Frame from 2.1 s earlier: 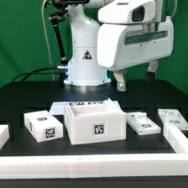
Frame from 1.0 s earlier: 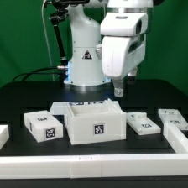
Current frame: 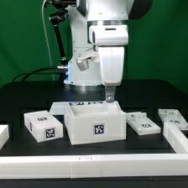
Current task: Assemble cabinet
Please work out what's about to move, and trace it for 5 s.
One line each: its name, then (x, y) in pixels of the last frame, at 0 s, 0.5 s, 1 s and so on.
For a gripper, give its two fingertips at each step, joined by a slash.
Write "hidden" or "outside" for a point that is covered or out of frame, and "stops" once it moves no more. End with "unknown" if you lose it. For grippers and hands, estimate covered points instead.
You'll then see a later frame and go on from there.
white open cabinet body: (95, 121) (95, 121) (95, 121) (95, 121) (95, 121) (95, 121) (95, 121) (94, 120) (92, 128) (93, 134) (107, 137)
gripper: (110, 101)/(107, 92) (108, 102)/(105, 93) (102, 104)/(92, 95) (100, 106)/(91, 97) (100, 112)/(92, 102) (98, 115)/(91, 106) (95, 111)/(94, 110) (94, 111)/(94, 110) (95, 116)/(94, 116) (105, 123)/(105, 123) (120, 128)/(120, 127)

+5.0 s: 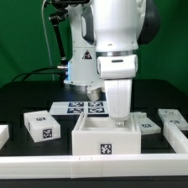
white open cabinet body: (107, 137) (118, 137) (138, 139) (146, 139) stops
gripper: (120, 128)/(120, 127) (130, 128)/(129, 128) (143, 129)/(143, 128) (151, 129)/(151, 128) (151, 128)/(147, 122) (149, 109)/(145, 101) (162, 103)/(162, 96) (165, 107)/(164, 100) (174, 112)/(170, 104) (176, 119)/(173, 110) (175, 119)/(172, 112)

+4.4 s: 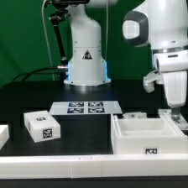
white cabinet door with handle: (174, 119) (174, 119) (174, 120) (170, 115) (164, 107) (154, 104) (148, 106) (147, 107) (147, 107) (147, 108) (148, 109)
gripper: (177, 118)/(173, 109) (175, 120)/(172, 111) (173, 117)/(172, 115) (173, 117)/(173, 116) (166, 105)/(166, 104) (149, 100)/(149, 100) (146, 104)/(146, 103) (145, 104)/(144, 104) (145, 104)/(145, 103) (145, 105)/(145, 104) (146, 106)/(146, 105)

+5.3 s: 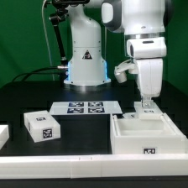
white cabinet door with handle: (148, 110) (150, 112) (151, 115) (152, 115) (154, 121) (154, 124) (155, 126) stops
gripper: (147, 108)/(146, 107) (149, 110)/(148, 109) (150, 112)/(149, 111) (150, 112)/(149, 111) (152, 118)/(151, 117) (153, 122)/(153, 121) (153, 123)/(153, 122) (153, 117)/(151, 109) (150, 97)/(147, 88) (149, 99)/(144, 90) (151, 103)/(138, 93)

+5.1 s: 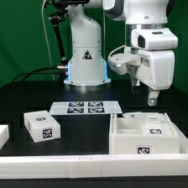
white cabinet door with handle: (142, 123) (142, 123) (142, 123) (142, 123) (141, 123) (140, 122) (140, 122) (134, 111) (125, 101) (118, 105) (118, 107)
gripper: (151, 104)/(137, 94) (150, 105)/(134, 95) (148, 111)/(132, 100) (146, 118)/(132, 106) (144, 122)/(131, 109) (140, 118)/(136, 114) (138, 117)/(137, 115) (133, 106)/(133, 105) (125, 95)/(125, 93) (118, 98)/(117, 96) (117, 100)/(117, 99)

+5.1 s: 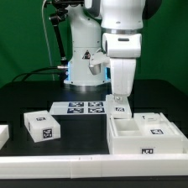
white cabinet door with handle: (119, 107) (120, 108) (121, 108) (121, 108) (122, 108) (121, 109) (120, 110) (122, 109) stops
gripper: (118, 100)/(118, 99) (120, 101)/(119, 100) (120, 101)/(119, 100) (120, 101)/(120, 100) (121, 102)/(121, 101) (120, 103)/(120, 102) (119, 103)/(118, 102) (120, 102)/(120, 101) stops

